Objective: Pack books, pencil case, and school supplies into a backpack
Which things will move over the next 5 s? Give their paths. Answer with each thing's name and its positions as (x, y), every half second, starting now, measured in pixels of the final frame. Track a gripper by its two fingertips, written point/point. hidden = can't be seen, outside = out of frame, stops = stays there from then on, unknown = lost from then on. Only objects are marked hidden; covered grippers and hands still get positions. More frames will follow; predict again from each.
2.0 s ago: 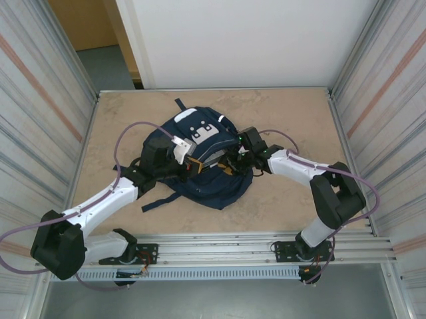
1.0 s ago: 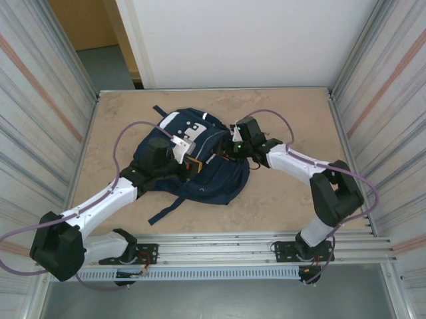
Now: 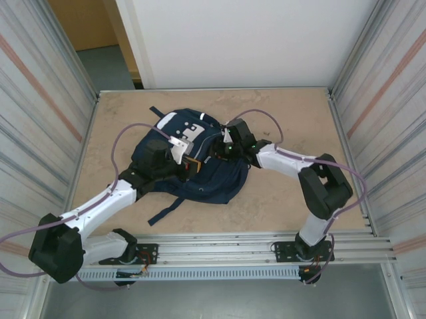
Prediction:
navy blue backpack: (190, 157) (189, 157) (188, 157) (189, 158) (195, 160) (197, 161) (195, 161) (194, 159) (197, 156) stops
left gripper: (201, 163)/(198, 172) (196, 166)/(194, 176) (190, 169)/(191, 181) (186, 170)/(187, 183) (191, 171)/(184, 187) (193, 172)/(183, 189) (191, 170)/(178, 187) (188, 167)/(173, 184) (188, 162)/(174, 180) (186, 160)/(173, 176) (180, 161)/(169, 174)
right gripper: (210, 150)/(214, 156) (213, 162)/(215, 171) (215, 174)/(217, 185) (205, 181)/(207, 191) (195, 183)/(194, 192) (188, 185)/(185, 193) (202, 183)/(201, 192) (214, 180)/(215, 191) (207, 180)/(210, 191) (206, 178)/(210, 189) (214, 173)/(218, 184)

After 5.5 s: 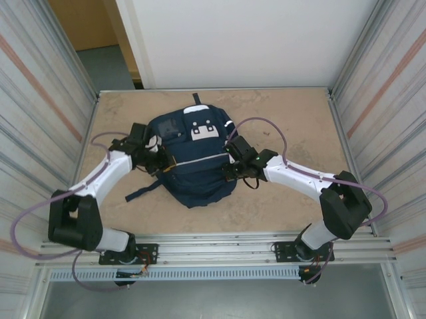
navy blue backpack: (194, 153) (197, 155) (199, 157) (199, 158) (198, 158) (210, 163) (237, 176) (243, 179) (217, 178) (206, 178) (206, 178)
left gripper: (174, 161)/(164, 172) (179, 159)/(166, 173) (183, 162)/(169, 178) (182, 171)/(170, 187) (178, 169)/(166, 179) (194, 170)/(190, 179) (194, 162)/(194, 173) (164, 161)/(166, 173) (154, 160)/(154, 173) (153, 161)/(153, 175) (156, 154)/(156, 167)
right gripper: (223, 168)/(226, 179) (211, 176)/(215, 186) (201, 183)/(206, 192) (196, 186)/(202, 196) (214, 176)/(221, 187) (234, 170)/(240, 181) (278, 166)/(314, 174) (290, 162)/(297, 169) (264, 158)/(263, 166) (284, 154)/(282, 164) (281, 156)/(280, 167)

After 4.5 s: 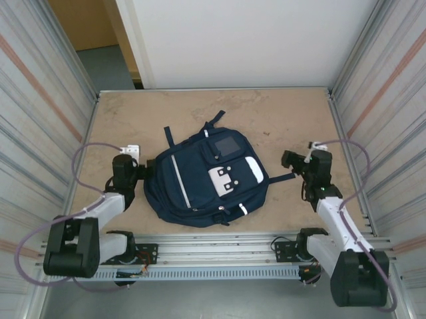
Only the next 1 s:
left gripper: (153, 161)/(153, 175) (156, 154)/(156, 167) (157, 152)/(157, 165)

